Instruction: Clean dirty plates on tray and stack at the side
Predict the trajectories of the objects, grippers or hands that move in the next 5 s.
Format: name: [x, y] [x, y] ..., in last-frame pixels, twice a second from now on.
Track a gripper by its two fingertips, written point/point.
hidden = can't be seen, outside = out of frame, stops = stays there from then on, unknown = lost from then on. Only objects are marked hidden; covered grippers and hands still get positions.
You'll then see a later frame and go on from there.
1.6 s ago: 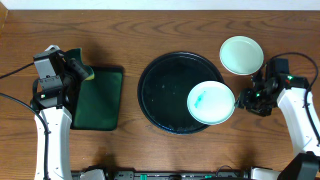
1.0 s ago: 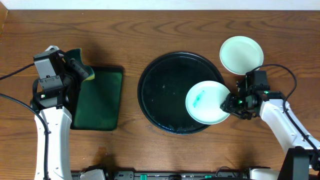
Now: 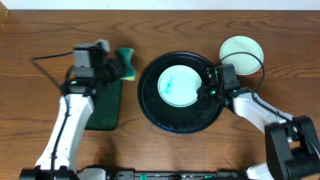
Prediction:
green and yellow sponge: [126, 64] [145, 69] [163, 76] [178, 86] [177, 84] [180, 77] [186, 75] [178, 73] [178, 70] [177, 72] [169, 76]
robot's left gripper: [125, 65]/[126, 65] [144, 70]/[145, 70] [159, 73]/[160, 73] [181, 85]/[182, 85] [170, 83]/[171, 83] [168, 73]/[169, 73] [184, 77]/[185, 77] [175, 70]/[176, 70] [166, 53]/[167, 53] [177, 74]/[178, 74] [156, 66]/[157, 66]
robot's right gripper: [197, 92]/[198, 92] [201, 87]/[206, 88] [202, 88]/[206, 89] [203, 87]/[203, 87] stops

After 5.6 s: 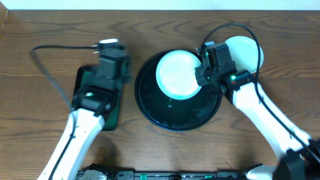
pale green plate with smear: [179, 75] [186, 62] [190, 62] [199, 60] [220, 57] [242, 55] stops
green and yellow sponge: hidden hidden hidden hidden hidden [100, 86] [101, 95] [102, 103] stops
robot's left gripper: [110, 63]/[111, 63] [95, 69]/[96, 68] [95, 69]/[96, 68] [95, 68]/[96, 68] [97, 76]/[98, 75] [91, 84]/[92, 84] [92, 95]/[93, 95] [93, 105]/[105, 98] [76, 101]/[95, 89] [72, 104]/[91, 92] [72, 104]/[91, 92]
robot's right gripper: [202, 67]/[202, 67] [198, 48]/[198, 48] [197, 55]/[197, 55] [229, 47]/[229, 47] [270, 62]/[270, 62] [247, 57]/[265, 66] [234, 48]/[259, 51] [215, 59]/[242, 57] [227, 91]/[257, 86] [231, 100]/[261, 96] [231, 99]/[262, 93]

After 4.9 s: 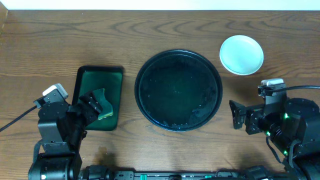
robot's left gripper: [72, 104]/[91, 92] [72, 104]/[92, 92] [72, 104]/[92, 92] [72, 104]/[92, 92] [72, 104]/[92, 92] [80, 102]/[103, 97] [99, 102]/[120, 106] [92, 103]/[112, 102] stops
robot's right gripper: [231, 102]/[261, 96] [236, 98]/[264, 96] [237, 101]/[266, 100] [239, 102]/[267, 102] stops

